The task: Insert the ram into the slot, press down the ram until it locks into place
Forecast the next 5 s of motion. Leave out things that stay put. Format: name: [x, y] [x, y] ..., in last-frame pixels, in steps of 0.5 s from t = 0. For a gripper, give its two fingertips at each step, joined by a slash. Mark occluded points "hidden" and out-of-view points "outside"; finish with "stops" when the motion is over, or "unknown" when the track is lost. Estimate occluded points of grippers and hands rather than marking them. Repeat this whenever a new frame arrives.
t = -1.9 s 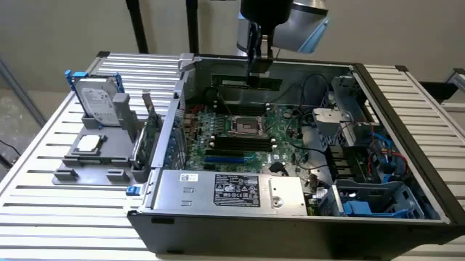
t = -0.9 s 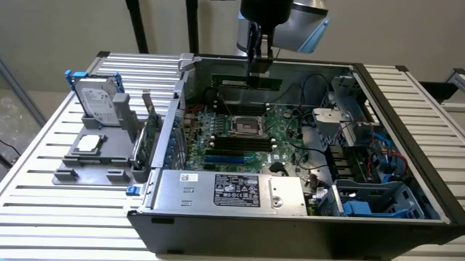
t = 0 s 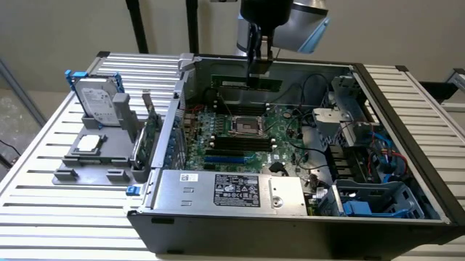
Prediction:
green RAM stick: [246, 83] [246, 87] [245, 91] [245, 94] [245, 98] [245, 101] [245, 105] [245, 108] [245, 112] [246, 115] [246, 119]
gripper: [251, 83]/[251, 84] [251, 86]/[251, 87] [250, 90]/[250, 91] [249, 94]/[250, 95] [249, 97]/[249, 98] [248, 101]/[249, 102] [248, 104]/[248, 105] [248, 108]/[249, 109] [249, 111]/[249, 112] [250, 115]/[250, 116] [250, 118]/[250, 119]

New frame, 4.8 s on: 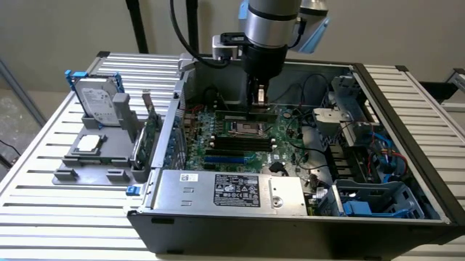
green RAM stick: [246, 117] [246, 122] [245, 126] [245, 130] [244, 133] [244, 136] [243, 138] stops
gripper: [250, 117]/[250, 118] [250, 120]/[250, 122] [249, 125]/[249, 126] [249, 129]/[249, 130] [248, 132]/[249, 133] [248, 135]/[248, 136] [248, 137]/[248, 139] stops

